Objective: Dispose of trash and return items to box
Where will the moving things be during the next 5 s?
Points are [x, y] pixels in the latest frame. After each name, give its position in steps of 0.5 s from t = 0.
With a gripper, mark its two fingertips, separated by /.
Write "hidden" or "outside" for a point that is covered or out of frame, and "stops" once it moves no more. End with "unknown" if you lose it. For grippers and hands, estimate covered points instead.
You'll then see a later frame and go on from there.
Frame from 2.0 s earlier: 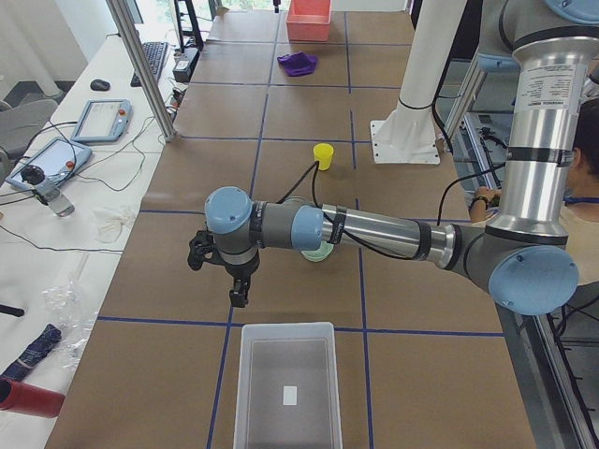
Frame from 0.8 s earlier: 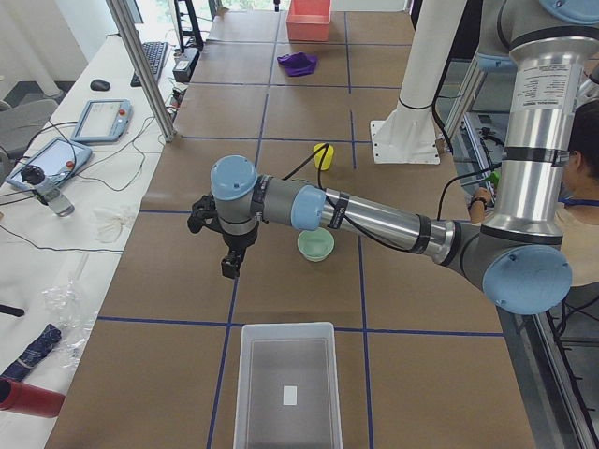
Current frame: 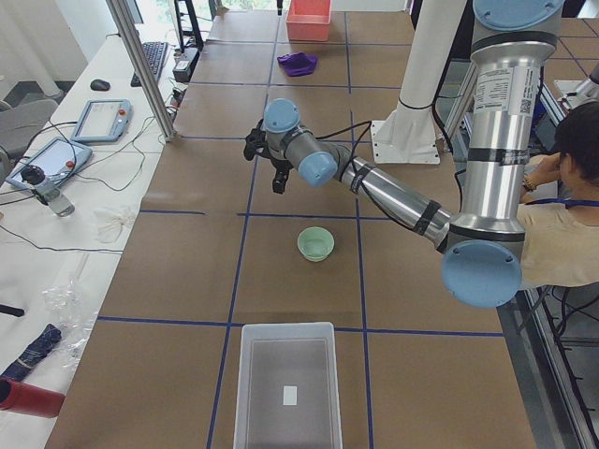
yellow cup: hidden hidden hidden [323, 156] [323, 156] [323, 156] [313, 149] [297, 139] [273, 204] [248, 274] [244, 333]
robot's left gripper: [282, 189]/[291, 165] [314, 172]/[315, 149] [324, 157]/[323, 139] [326, 161]/[325, 145] [324, 167]/[323, 152] [322, 171]/[321, 161] [320, 154]/[320, 153] [298, 148]/[298, 147] [269, 190]/[269, 189] [227, 265]/[228, 264] [236, 351]/[237, 349]

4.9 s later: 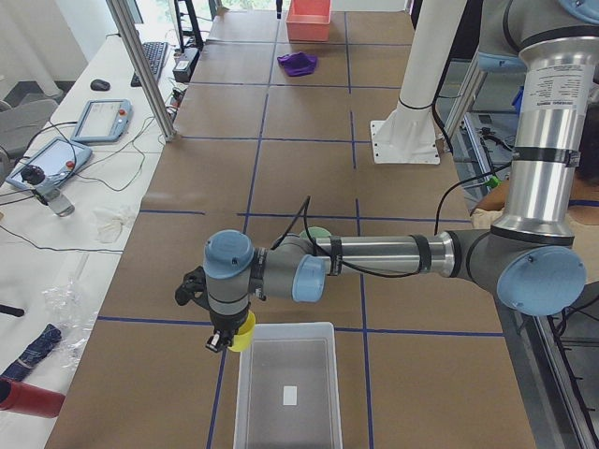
yellow cup: [241, 331] [270, 348] [291, 360] stops
purple cloth: [298, 64] [298, 64] [298, 64] [298, 64] [298, 64] [298, 64] [298, 64] [298, 63] [298, 62] [299, 61] [302, 39]
robot's left gripper: [231, 344]/[232, 343] [272, 370]/[273, 368] [284, 371]/[284, 369] [291, 373]/[291, 371] [284, 373]/[292, 360] [264, 350]/[281, 323] [253, 318]/[271, 288] [252, 309]/[268, 278] [253, 309]/[268, 278] [252, 303]/[265, 272] [260, 277]/[270, 249]
robot's right gripper: [279, 20]/[280, 13] [279, 19]/[279, 13] [281, 19]/[281, 12] [281, 19]/[281, 13] [281, 20]/[281, 14] [285, 33]/[284, 28] [289, 53]/[292, 49] [294, 57]/[299, 52] [297, 61]/[301, 57] [298, 53]/[298, 52] [300, 22]/[300, 22]

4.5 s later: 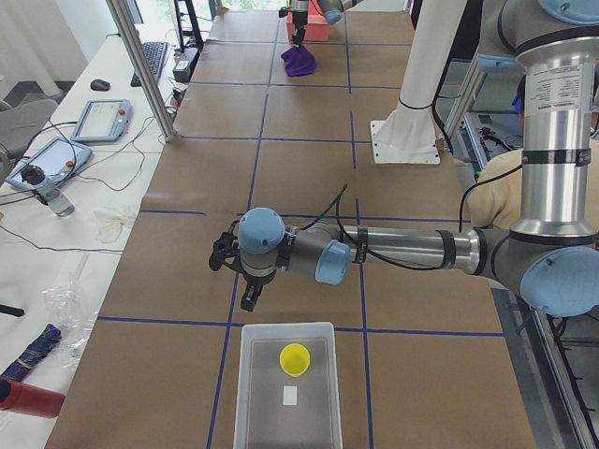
pale green bowl: hidden hidden hidden hidden hidden [315, 244] [315, 244] [315, 244] [314, 248] [305, 289] [297, 329]
purple cloth: [299, 61] [302, 38] [305, 15] [307, 6] [308, 11] [308, 17] stops
robot's left gripper: [252, 302]/[265, 271] [261, 276]/[270, 249] [270, 263]/[277, 236] [273, 259]/[279, 233] [286, 262]/[291, 237] [301, 266]/[303, 242] [307, 270]/[310, 247] [312, 269]/[313, 253] [314, 262]/[314, 261] [309, 252]/[309, 251] [293, 296]/[294, 295]
robot's right gripper: [298, 52]/[298, 52] [300, 21]/[300, 21] outside outside outside outside outside [291, 1]/outside [288, 8]/[291, 2] [288, 11]/[291, 6] [289, 14]/[292, 8]

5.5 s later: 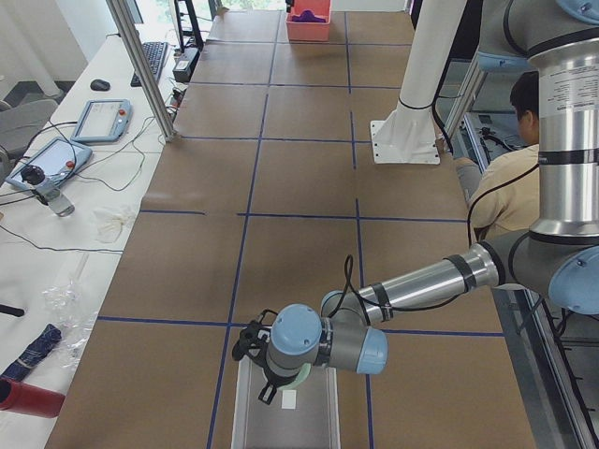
pale green bowl: [289, 369] [294, 404] [296, 429] [294, 432] stops
robot's left gripper: [273, 386]/[274, 385] [273, 435]/[274, 433] [283, 447]/[286, 443] [251, 425]/[264, 391] [236, 320]/[247, 289] [246, 274]/[257, 245] [259, 275]/[270, 246] [263, 284]/[275, 255] [268, 312]/[280, 281] [269, 319]/[281, 287] [254, 319]/[267, 288]

